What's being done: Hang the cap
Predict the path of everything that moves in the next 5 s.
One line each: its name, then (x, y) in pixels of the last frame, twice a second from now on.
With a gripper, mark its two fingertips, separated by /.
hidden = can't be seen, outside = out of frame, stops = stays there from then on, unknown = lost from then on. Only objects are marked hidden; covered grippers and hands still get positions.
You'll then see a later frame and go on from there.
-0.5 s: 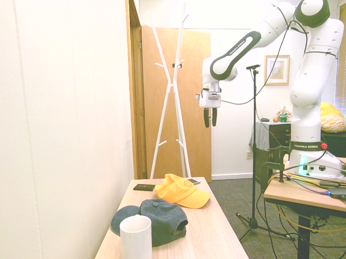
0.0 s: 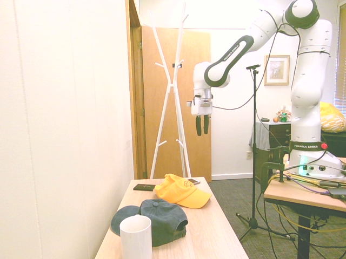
yellow baseball cap: (182, 192) (182, 192) (182, 192) (182, 192) (182, 192) (182, 192) (183, 192) (180, 172) (187, 134) (189, 105) (187, 86)
black two-finger gripper: (199, 135)/(206, 134) (185, 150)/(192, 147) (172, 165)/(179, 160) (161, 177)/(168, 171) (166, 180)/(172, 175) (168, 179)/(171, 177) (169, 179)/(171, 178) (175, 155)/(176, 154) (182, 122)/(182, 121) (184, 95)/(185, 93) (184, 76)/(184, 74)

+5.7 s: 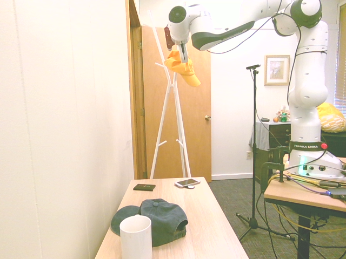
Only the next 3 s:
yellow baseball cap: (182, 67) (185, 62) (193, 68) (191, 75) (188, 81) (185, 84) (182, 84)
black two-finger gripper: (180, 57)/(180, 56) (183, 52)/(183, 50) (190, 58)/(190, 56) (190, 65)/(190, 64) (190, 73)/(190, 71) (190, 78)/(189, 73) (190, 80)/(188, 71)

